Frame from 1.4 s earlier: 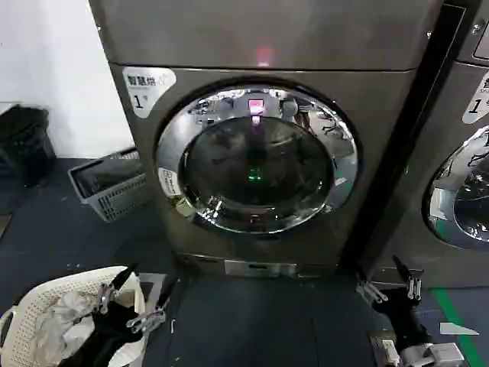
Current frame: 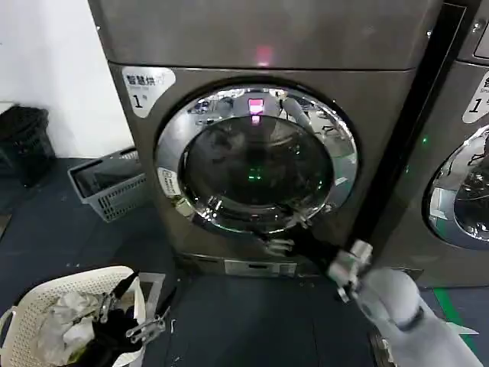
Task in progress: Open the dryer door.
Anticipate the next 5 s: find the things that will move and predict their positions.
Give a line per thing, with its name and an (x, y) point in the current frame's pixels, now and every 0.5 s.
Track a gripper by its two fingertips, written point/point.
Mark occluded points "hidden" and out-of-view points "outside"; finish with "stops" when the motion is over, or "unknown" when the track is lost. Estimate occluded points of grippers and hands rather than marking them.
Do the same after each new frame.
round dryer door with chrome rim: (258, 159) (258, 159) (258, 159) (258, 159) (258, 159) (256, 163) (254, 172) (253, 183) (251, 195) (258, 210) (265, 224)
left gripper: (138, 271)/(176, 287) (137, 270)/(176, 286) (135, 269)/(175, 285) (134, 268)/(174, 284) (132, 268)/(172, 283) (121, 265)/(161, 279) (108, 250)/(145, 262) (97, 226)/(129, 238) (86, 203)/(113, 213) (122, 199)/(147, 213) (159, 195)/(181, 213)
right gripper: (251, 232)/(278, 205) (223, 222)/(248, 198) (195, 212)/(219, 190) (172, 205)/(194, 184) (161, 207)/(183, 184) (159, 217)/(180, 193) (166, 242)/(181, 211) (178, 272)/(183, 233) (189, 303)/(186, 256) (228, 318)/(224, 271) (268, 333)/(261, 286)

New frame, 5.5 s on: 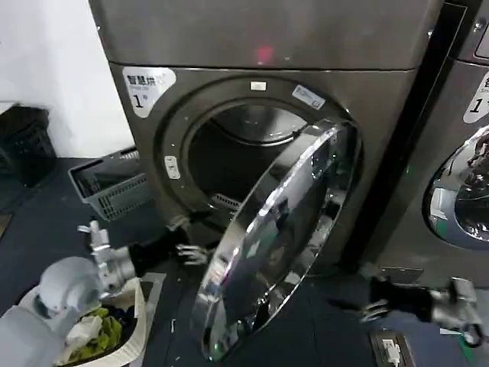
round dryer door with chrome rim: (277, 239) (294, 254) (410, 274) (433, 257) (452, 243) (455, 237) (456, 232) stops
left gripper: (212, 213)/(227, 241) (258, 231)/(273, 271) (312, 261)/(326, 307) (355, 250)/(372, 293) (392, 239)/(412, 279) (406, 226)/(430, 264) (412, 215)/(439, 252) (389, 207)/(413, 246) (307, 229)/(326, 266) (214, 257)/(224, 295) (137, 274)/(135, 312)
right gripper: (326, 300)/(336, 265) (430, 252)/(462, 239) outside outside outside outside outside outside outside outside outside

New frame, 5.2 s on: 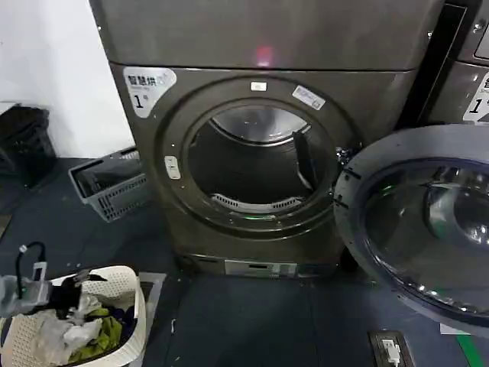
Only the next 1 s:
left gripper: (108, 280)/(101, 318) (84, 280)/(72, 316) (79, 281)/(63, 314)

